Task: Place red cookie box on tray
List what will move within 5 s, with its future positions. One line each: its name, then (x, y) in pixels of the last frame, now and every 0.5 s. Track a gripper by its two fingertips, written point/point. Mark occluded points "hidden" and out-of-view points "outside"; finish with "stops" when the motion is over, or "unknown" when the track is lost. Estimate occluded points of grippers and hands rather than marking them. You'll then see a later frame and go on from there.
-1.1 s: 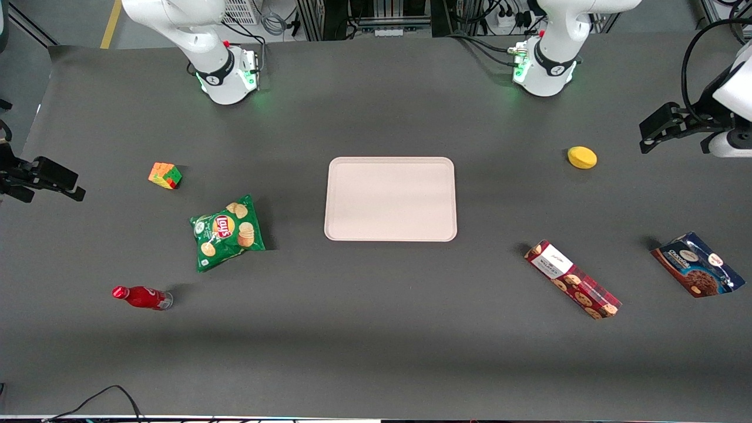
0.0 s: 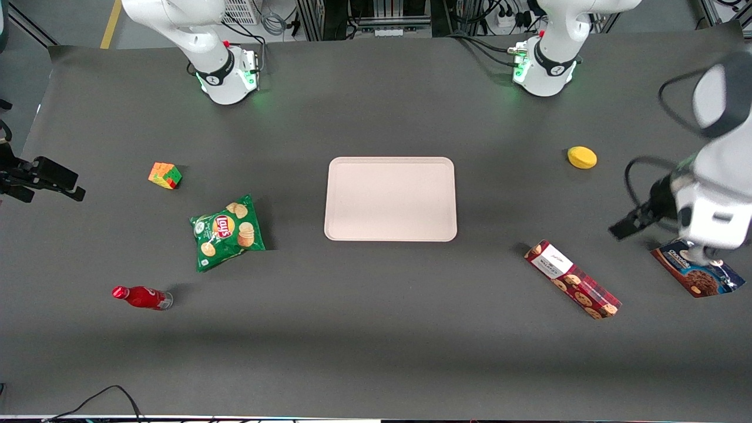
red cookie box: (572, 280) (572, 280) (572, 280) (572, 280) (572, 280) (573, 276) (552, 253) (508, 229) (457, 214) (444, 204) (441, 197)
gripper: (612, 232)/(648, 209) (586, 284)/(612, 258) (575, 296)/(597, 273) (571, 298)/(591, 275) (574, 291)/(583, 283) (576, 290)/(583, 284) (569, 272)/(578, 268) (504, 235)/(514, 234) (451, 219)/(462, 219) (434, 211)/(442, 211) (436, 202)/(444, 203)

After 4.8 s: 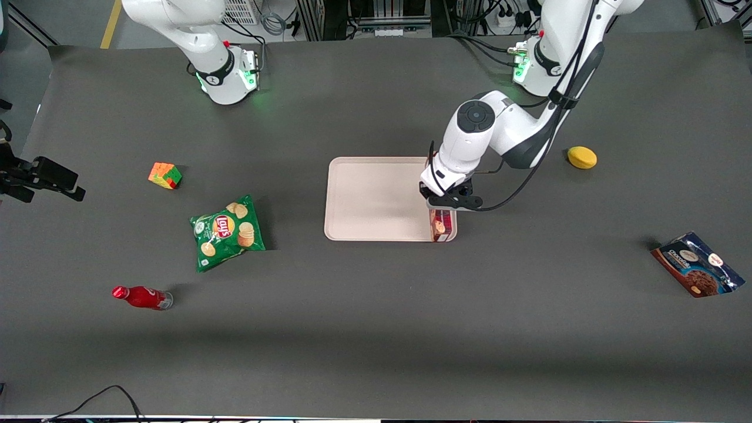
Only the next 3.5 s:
gripper: (434, 204)/(443, 205) (437, 201)/(445, 201) (438, 202)/(446, 202) (430, 203)/(453, 204) (433, 213)/(466, 212) (468, 218)/(508, 216) (596, 215)/(645, 210) (664, 185)/(717, 182)

